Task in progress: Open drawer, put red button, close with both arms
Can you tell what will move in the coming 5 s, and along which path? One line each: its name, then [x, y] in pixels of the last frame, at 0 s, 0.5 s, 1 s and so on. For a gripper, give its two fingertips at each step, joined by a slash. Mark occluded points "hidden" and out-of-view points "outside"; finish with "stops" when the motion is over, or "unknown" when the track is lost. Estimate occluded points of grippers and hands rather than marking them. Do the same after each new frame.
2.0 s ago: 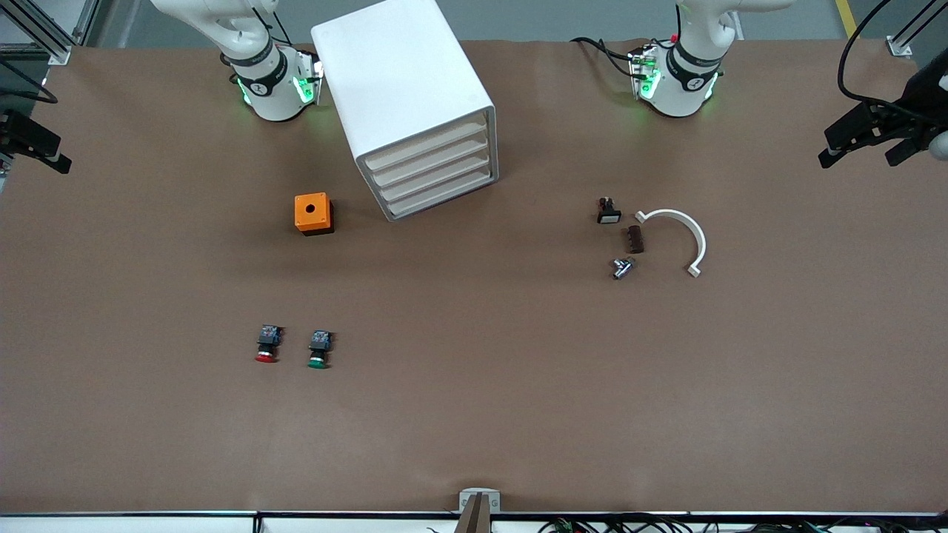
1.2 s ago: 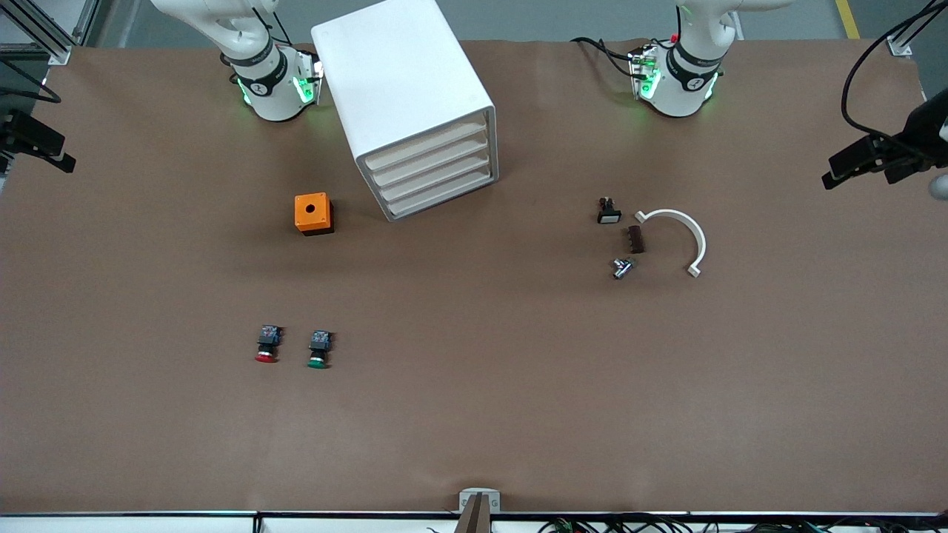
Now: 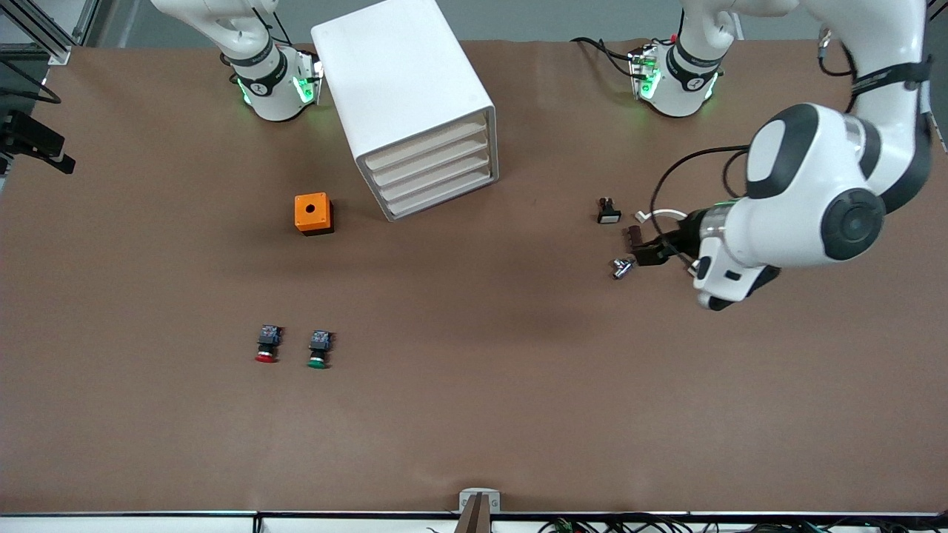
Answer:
red push button: [268, 343] [268, 343] [268, 343] [268, 343] [268, 343] [268, 343] [268, 343] [268, 343] [268, 343] [268, 342] [286, 322]
white cabinet drawer: [406, 98] [406, 98] [406, 98] [406, 98] [406, 98] [406, 98] [406, 98] [407, 100] [415, 117] [430, 150] [439, 170]
robot's left gripper: [635, 250]/[676, 227] [542, 254]/[564, 213] [498, 228]/[505, 188] [483, 212]/[482, 182] [465, 185]/[465, 168] [456, 165]/[454, 150] [451, 143]/[450, 135] [453, 144]/[452, 141] [459, 153]/[459, 151] [472, 179]/[471, 177] [486, 207]/[485, 204]
robot's right gripper: [7, 168]/[70, 168] [7, 168]/[71, 168] [7, 168]/[71, 168] [47, 199]/[104, 199] [129, 286]/[175, 290] [209, 320]/[250, 327] [227, 335]/[265, 342] [247, 335]/[283, 344] [253, 331]/[284, 338] [267, 332]/[283, 335] [266, 317]/[283, 322]

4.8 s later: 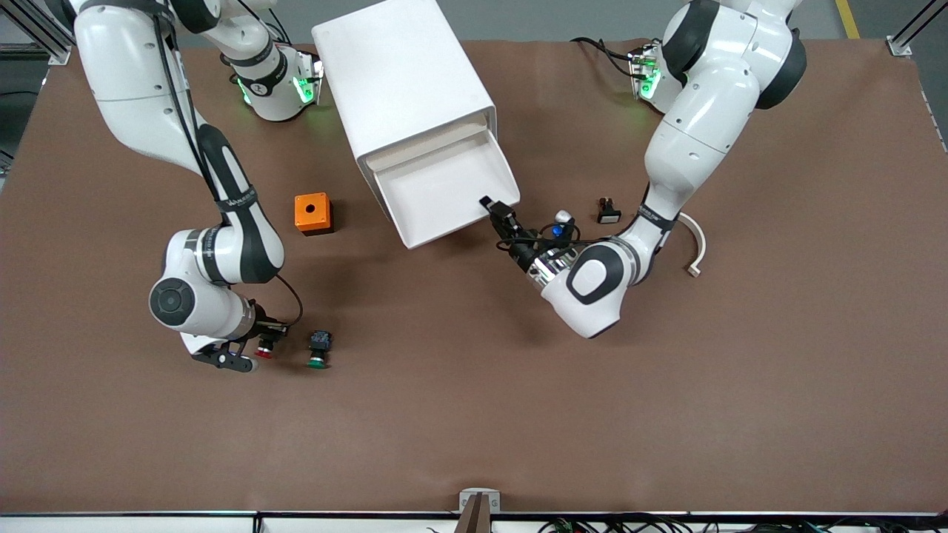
red push button: [267, 341] [321, 288] [375, 235] [435, 205] [456, 195] [459, 196] [459, 197] [459, 197] [459, 197] hidden hidden
white cabinet drawer: [438, 169] [440, 172] [441, 176] [441, 176] [441, 176] [441, 176] [441, 176] [441, 176] [441, 175] [435, 165] [427, 147]
robot's left gripper: [481, 200]/[481, 197] [486, 217]/[487, 204] [496, 247]/[510, 213] [507, 264]/[532, 230] [525, 303]/[555, 273] [527, 320]/[561, 294] [515, 316]/[552, 293] [497, 302]/[535, 282] [462, 269]/[501, 253] [437, 242]/[476, 229] [427, 224]/[465, 210]
robot's right gripper: [266, 326]/[282, 330] [297, 279]/[314, 288] [386, 217]/[400, 230] [453, 192]/[464, 205] [466, 183]/[475, 197] [466, 183]/[483, 206] [415, 192]/[448, 222] [301, 235]/[348, 252] [163, 253]/[217, 257] [69, 240]/[126, 240] [54, 233]/[113, 233]

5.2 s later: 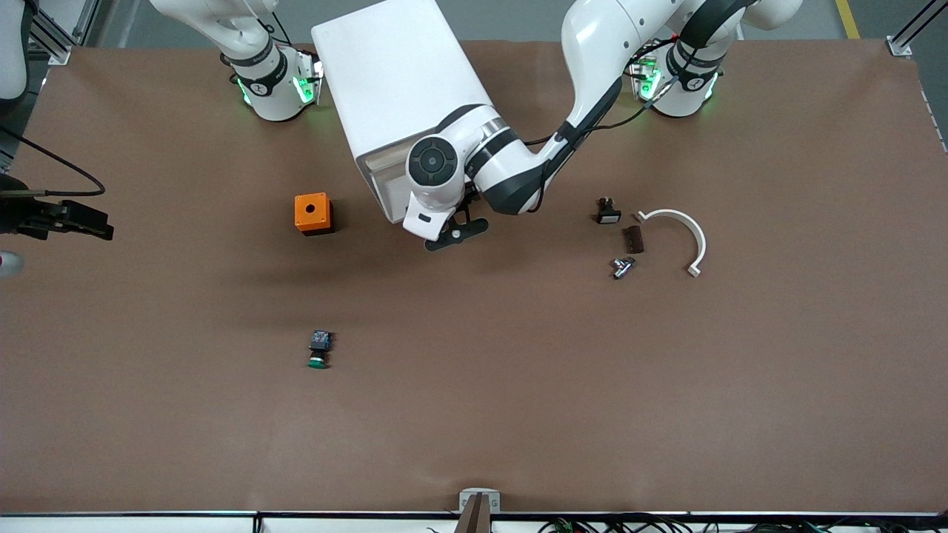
white cabinet drawer: [424, 139] [415, 119] [409, 104] stops
robot's left gripper: [424, 217]/[461, 202] [416, 198]/[452, 181] [410, 187]/[444, 168] [417, 200]/[452, 182] [478, 253]/[519, 229] [612, 254]/[661, 232] [722, 245]/[776, 229] [769, 211]/[827, 202] [766, 192]/[819, 185] [803, 202]/[860, 192] [816, 248]/[876, 238]
robot's right gripper: [48, 233]/[108, 233] [38, 232]/[99, 233] [20, 201]/[83, 203] [19, 172]/[82, 173] [3, 162]/[69, 162] [6, 163]/[71, 162] [4, 165]/[70, 164] [19, 165]/[85, 162] [14, 161]/[80, 158] [7, 159]/[74, 157] [4, 155]/[69, 154]

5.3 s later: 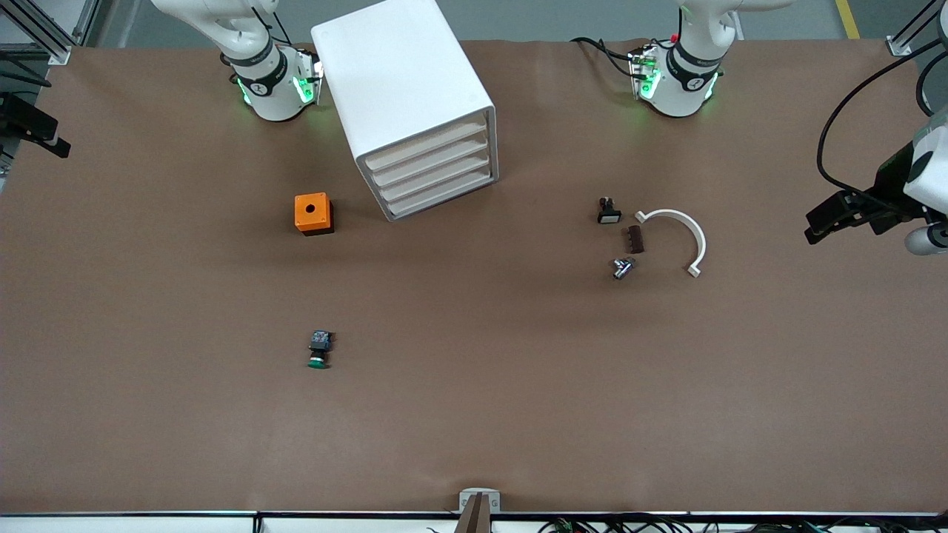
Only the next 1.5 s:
robot's left gripper: [811, 240]/[871, 231] [792, 226]/[851, 219] [792, 218]/[849, 209] [790, 217]/[848, 209]
robot's right gripper: [2, 153]/[66, 152] [21, 152]/[84, 152] stops

